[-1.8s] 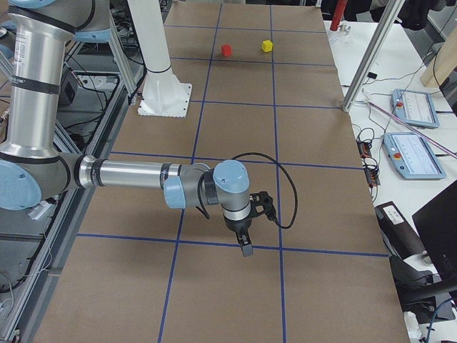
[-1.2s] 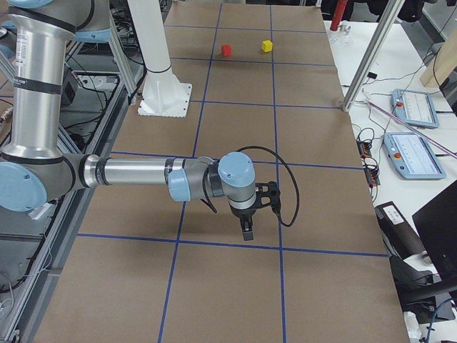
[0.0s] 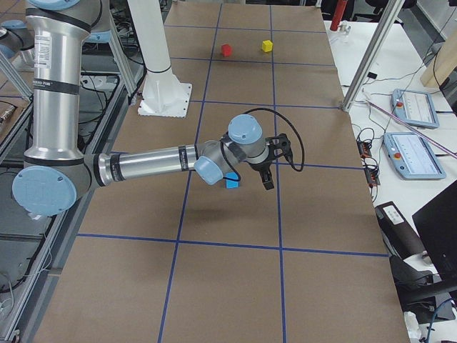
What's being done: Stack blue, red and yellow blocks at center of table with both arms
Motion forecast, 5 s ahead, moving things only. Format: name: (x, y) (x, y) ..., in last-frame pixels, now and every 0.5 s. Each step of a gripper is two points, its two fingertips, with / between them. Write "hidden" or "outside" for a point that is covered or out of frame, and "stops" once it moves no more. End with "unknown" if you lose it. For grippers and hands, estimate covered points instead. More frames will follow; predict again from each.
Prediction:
blue block: (231, 180) (231, 180) (231, 180) (232, 179) (232, 178) (235, 173) (256, 140) (263, 106) (258, 102) (253, 101) (251, 101)
robot's right gripper: (265, 164)/(271, 186) (251, 158)/(254, 177) (235, 161)/(238, 178) (228, 169)/(230, 186) (227, 173)/(229, 189) (229, 172)/(230, 181) (249, 141)/(251, 149) (259, 105)/(259, 112) (251, 94)/(251, 100) (249, 97)/(248, 104) (259, 89)/(259, 100)

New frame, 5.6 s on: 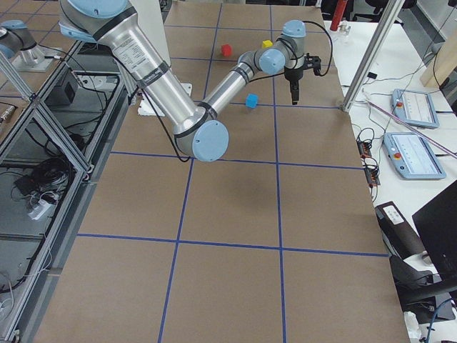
red block: (226, 50) (226, 50) (226, 50) (226, 50) (226, 50) (227, 50) (230, 47) (247, 53) (257, 61) (256, 73) (255, 86)
robot's left gripper: outside (263, 13)/(256, 16) (250, 32)/(241, 36) (238, 42)/(227, 46) (232, 48)/(222, 51) (229, 52)/(221, 55) (233, 50)/(227, 52) (254, 50)/(249, 53) (260, 71)/(257, 75) (259, 89)/(256, 94) (257, 92)/(254, 98)
robot's right gripper: (291, 90)/(293, 104) (297, 128)/(304, 144) (287, 163)/(297, 183) (279, 179)/(287, 201) (277, 182)/(285, 205) (277, 183)/(285, 206) (271, 191)/(277, 214) (263, 199)/(268, 223) stops

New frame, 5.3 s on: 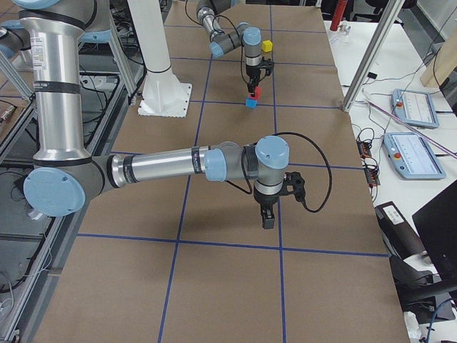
robot's left gripper: (256, 92)/(253, 98) (256, 92)/(253, 97) (254, 93)/(251, 98) (253, 93)/(250, 99) (253, 93)/(250, 98) (253, 93)/(250, 98) (255, 92)/(251, 98) (254, 81)/(248, 90) (260, 51)/(252, 59) (271, 33)/(261, 38) (274, 37)/(263, 41)

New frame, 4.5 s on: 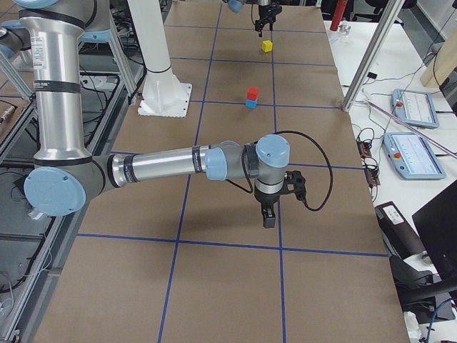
yellow block: (267, 46) (267, 46) (267, 46) (267, 46) (268, 46) (268, 46) (270, 45) (263, 58) (258, 70) (255, 75) (253, 81)
robot's left gripper: (271, 33)/(261, 38) (274, 37)/(263, 41) (274, 38)/(264, 42) (274, 40)/(263, 44) (269, 48)/(260, 51) (268, 50)/(261, 52) (273, 47)/(268, 50) (273, 51)/(270, 55) (259, 72)/(256, 77) (255, 81)/(252, 86) (255, 83)/(251, 88)

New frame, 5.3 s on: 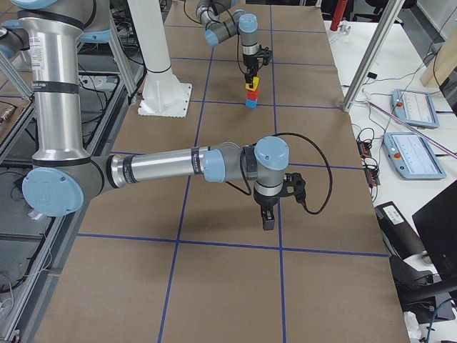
robot's left gripper: (255, 83)/(251, 89) (255, 84)/(252, 89) (255, 84)/(252, 90) (255, 85)/(252, 90) (255, 85)/(252, 91) (257, 79)/(252, 88) (265, 48)/(258, 57) (270, 7)/(262, 14) outside/(256, 1) outside outside

